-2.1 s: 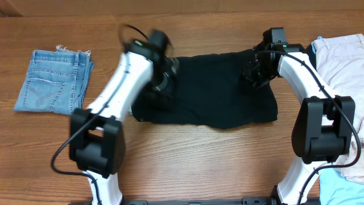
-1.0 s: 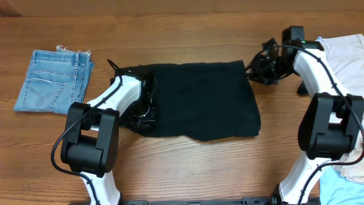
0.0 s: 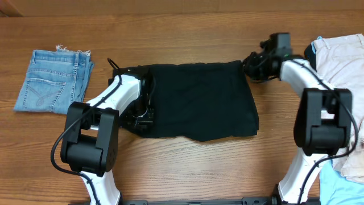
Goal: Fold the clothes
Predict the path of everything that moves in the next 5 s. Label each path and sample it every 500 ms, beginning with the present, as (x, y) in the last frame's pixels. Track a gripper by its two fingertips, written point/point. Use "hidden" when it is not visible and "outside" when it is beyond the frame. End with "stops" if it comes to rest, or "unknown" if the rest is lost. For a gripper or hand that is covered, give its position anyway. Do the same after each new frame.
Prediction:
black shorts: (189, 101) (189, 101) (189, 101) (190, 101) (190, 99) (191, 99) (191, 99) (190, 99) (179, 100) (158, 101) (173, 105)
robot's left gripper: (141, 130)/(143, 131) (155, 83)/(155, 83) (155, 94)/(155, 94) (124, 82)/(127, 82) (93, 80)/(114, 75) (109, 116)/(130, 102) (121, 117)/(136, 106) (134, 114)/(135, 114) (108, 81)/(108, 80) (128, 81)/(128, 81) (175, 93)/(179, 94)
robot's right gripper: (241, 67)/(245, 70) (226, 85)/(232, 87) (226, 109)/(236, 112) (235, 103)/(247, 110) (240, 77)/(256, 83) stops

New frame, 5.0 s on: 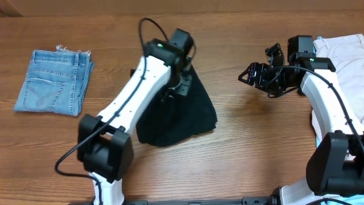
black shorts: (173, 105) (173, 104) (173, 103) (175, 104) (178, 105) (188, 107) (201, 108) stops
robot's left gripper: (175, 93)/(179, 94) (167, 81)/(182, 83) (154, 75)/(159, 75) (155, 101)/(163, 101) (155, 100)/(164, 100) (152, 100)/(158, 99) (170, 73)/(179, 75) (194, 81)/(197, 85) (191, 80)/(191, 80) (173, 68)/(179, 71) (200, 81)/(206, 88)
robot's right gripper: (240, 79)/(256, 85) (239, 79)/(255, 86) (216, 90)/(229, 92) (190, 117)/(204, 111) (194, 114)/(195, 114) (219, 121)/(220, 121) (220, 115)/(223, 115) (218, 116)/(221, 115) (222, 117)/(225, 117) (235, 117)/(246, 116) (230, 106)/(239, 107)

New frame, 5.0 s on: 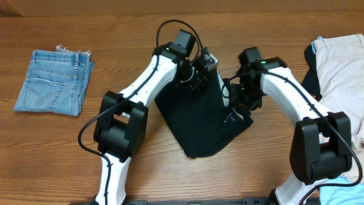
black shorts: (202, 109) (202, 109) (200, 104) (199, 102) (199, 102) (202, 103) (212, 105) stops
robot's left gripper: (200, 81)/(206, 88) (201, 90)/(201, 90) (196, 67)/(196, 67) (192, 67)/(193, 67) (179, 58)/(185, 61) (186, 82)/(188, 84) (174, 68)/(178, 70) (193, 92)/(195, 93) (182, 101)/(183, 103) (159, 74)/(163, 75) (199, 115)/(204, 118)
robot's right gripper: (230, 106)/(239, 107) (224, 108)/(233, 109) (221, 109)/(230, 109) (236, 112)/(236, 112) (234, 99)/(234, 99) (221, 113)/(221, 113) (237, 118)/(239, 119) (222, 108)/(222, 108) (221, 132)/(221, 132) (223, 120)/(223, 120) (218, 91)/(219, 91)

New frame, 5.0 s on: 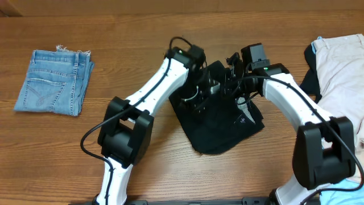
black shorts: (214, 106) (214, 106) (215, 106) (203, 103) (190, 100) (185, 99) (184, 101) (183, 104) (105, 85) (69, 79) (55, 89)
robot's left gripper: (199, 115)/(204, 118) (183, 143)/(185, 144) (168, 114)/(183, 111) (191, 128)/(199, 121) (177, 119)/(177, 118) (139, 101)/(157, 95) (159, 96)/(171, 93) (160, 94)/(160, 94) (91, 74)/(91, 74) (52, 72)/(52, 72) (24, 82)/(25, 82)
robot's right gripper: (218, 91)/(219, 91) (219, 83)/(220, 83) (217, 93)/(224, 94) (217, 93)/(224, 94) (218, 95)/(225, 96) (216, 95)/(224, 96) (216, 95)/(224, 96) (217, 96)/(224, 97) (216, 96)/(223, 97) (216, 98)/(223, 100) (216, 99)/(224, 100)

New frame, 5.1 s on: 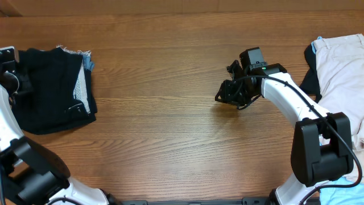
robot's left gripper: (27, 84)/(28, 83) (2, 88)/(24, 79) (24, 84)/(25, 84) (70, 84)/(77, 81) (70, 97)/(109, 99) (69, 100)/(108, 101) stops
robot's right gripper: (216, 99)/(224, 101) (216, 100)/(224, 101) (215, 100)/(223, 101) (226, 73)/(235, 75) (242, 57)/(272, 51) (240, 67)/(268, 63) (252, 78)/(285, 64) (252, 109)/(284, 99) (242, 129)/(270, 118) (240, 128)/(267, 116) (240, 128)/(267, 116)

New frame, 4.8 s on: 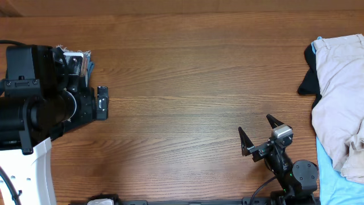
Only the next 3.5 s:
robot's left gripper: (69, 100)/(108, 100) (55, 72)/(98, 71) (81, 112)/(116, 109) (95, 127)/(125, 125) stops

